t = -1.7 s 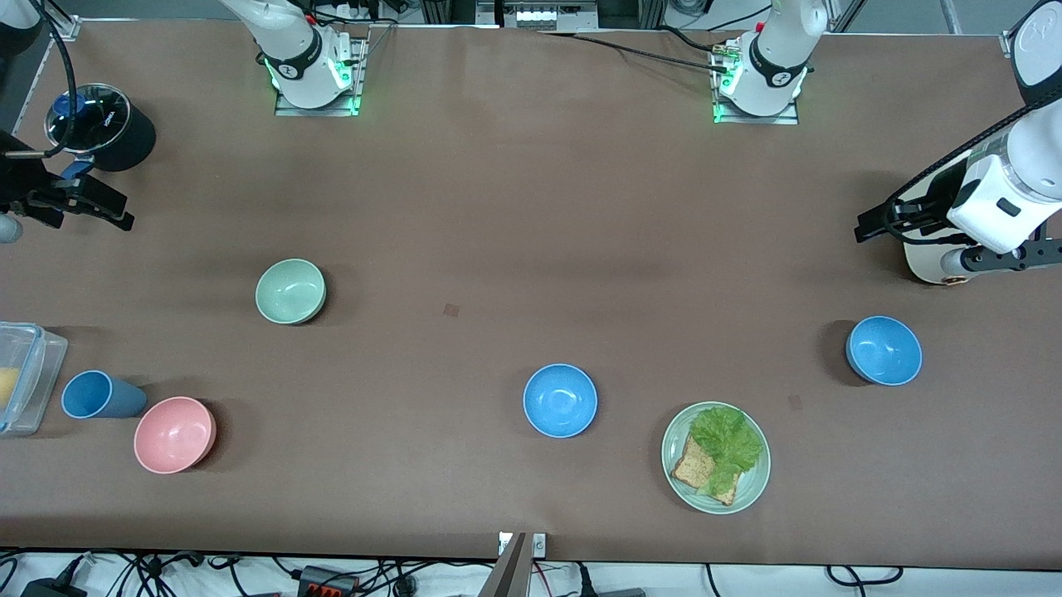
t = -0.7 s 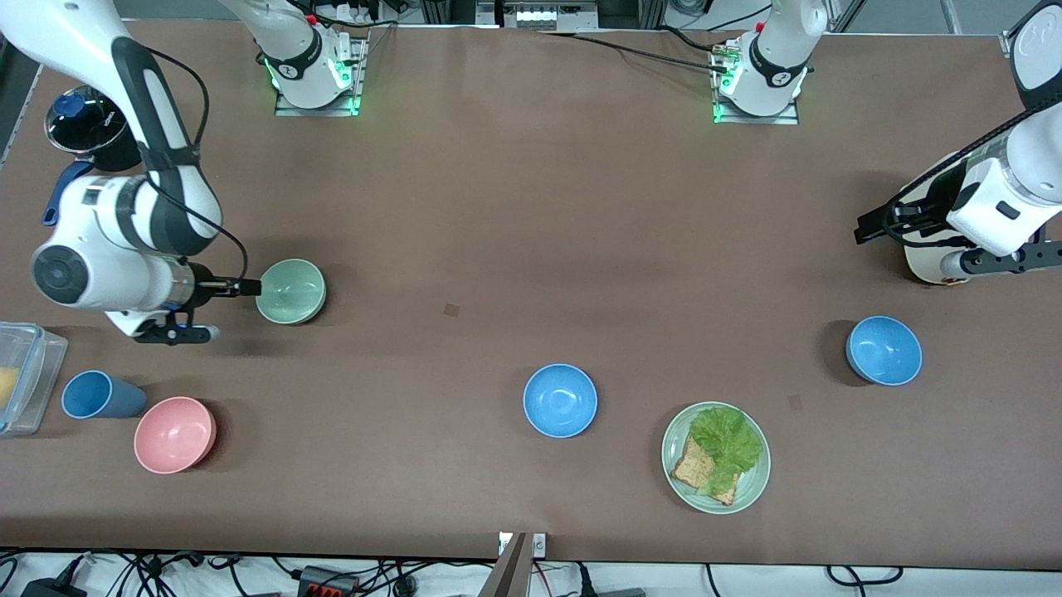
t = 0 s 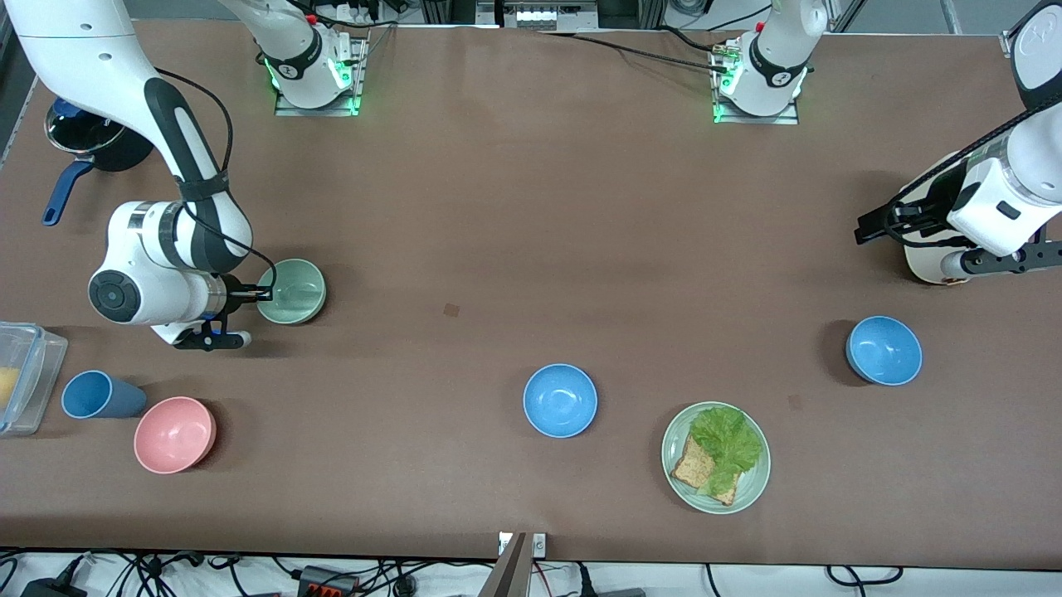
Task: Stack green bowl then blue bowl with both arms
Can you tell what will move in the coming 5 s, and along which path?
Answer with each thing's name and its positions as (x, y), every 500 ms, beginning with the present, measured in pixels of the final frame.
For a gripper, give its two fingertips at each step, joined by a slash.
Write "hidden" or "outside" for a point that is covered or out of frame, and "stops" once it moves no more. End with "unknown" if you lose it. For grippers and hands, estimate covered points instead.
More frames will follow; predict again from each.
green bowl: (290, 292) (327, 289) (425, 275) (513, 260) (533, 258) stops
blue bowl: (883, 352) (883, 352) (883, 352) (883, 352) (883, 352) (883, 352) (883, 352) (873, 348) (831, 327) (711, 299) (611, 280)
robot's left gripper: (859, 238)/(917, 232) (859, 238)/(917, 232) (858, 238)/(916, 232) (848, 261)/(902, 255) (897, 328)/(946, 329) (901, 354)/(947, 361) (891, 357)/(929, 363) (899, 359)/(905, 360) (860, 339)/(862, 340) (757, 300)/(759, 301) (614, 271)/(616, 271)
robot's right gripper: (252, 293)/(268, 293) (279, 295)/(281, 295) (402, 273)/(404, 273) (482, 262)/(484, 262) (492, 262)/(508, 262) (396, 282)/(447, 290) (304, 309)/(357, 321) (155, 312)/(212, 324) (42, 277)/(106, 282) (43, 261)/(107, 265) (46, 242)/(110, 245)

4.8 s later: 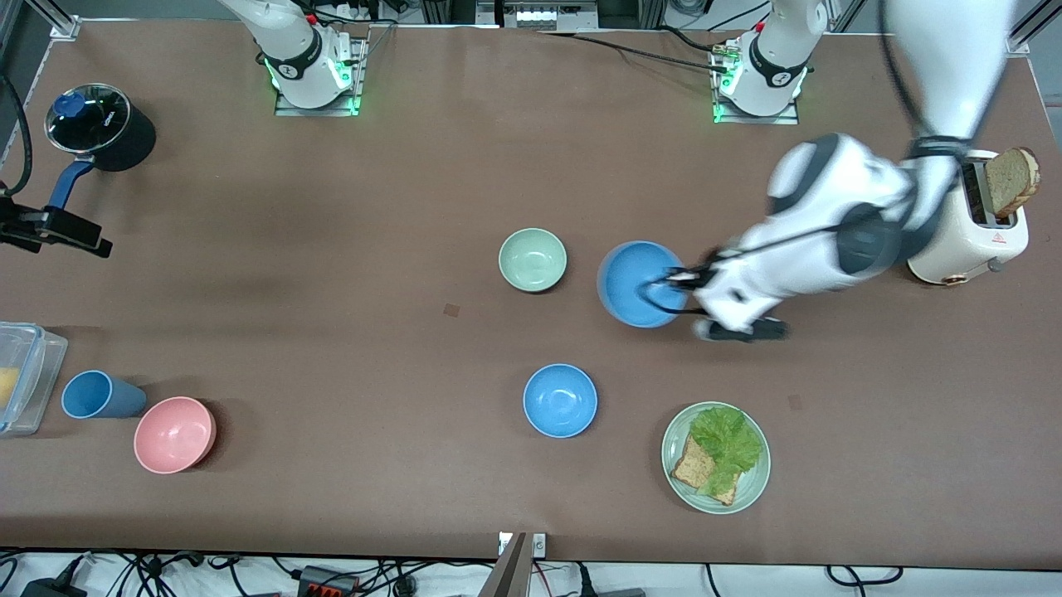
blue bowl: (642, 284) (569, 275) (568, 277) (553, 279) (533, 270) (531, 260) stops
robot's left gripper: (672, 284)/(675, 284) (600, 273)/(602, 273) (599, 274)/(601, 274) (581, 276)/(583, 275) (562, 268)/(564, 268) (560, 258)/(562, 258) (560, 250)/(562, 249) (559, 252)/(582, 250) (607, 272)/(631, 269) (677, 299)/(710, 301) (769, 295)/(823, 301)
robot's right gripper: (43, 246)/(107, 251) (59, 237)/(121, 241) (73, 228)/(134, 230) stops

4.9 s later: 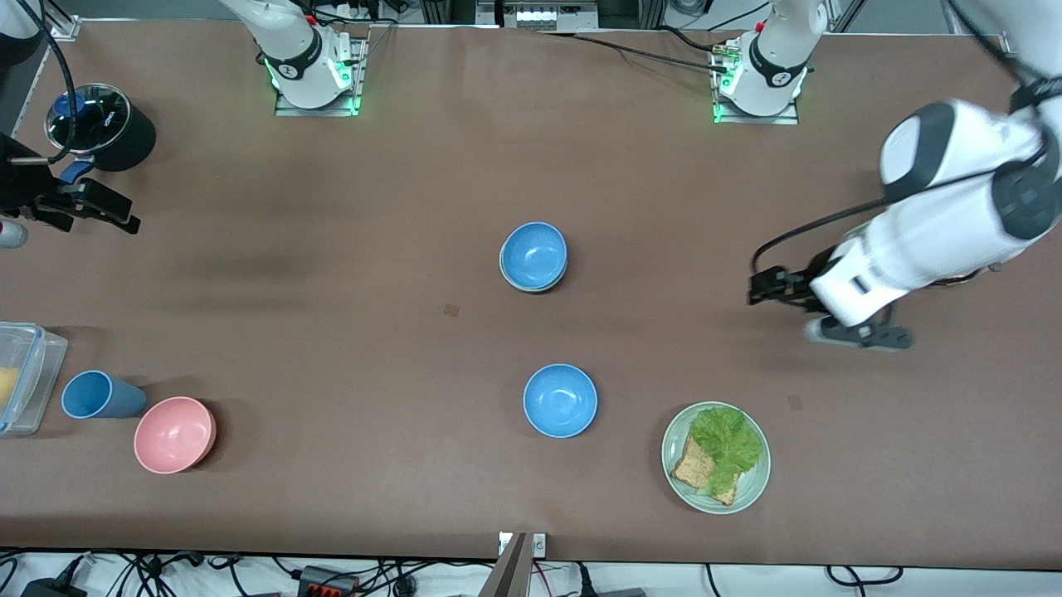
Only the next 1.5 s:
robot's left gripper: (754, 299)/(805, 306) (841, 280)/(899, 278) (855, 244)/(916, 243) (856, 241)/(917, 241)

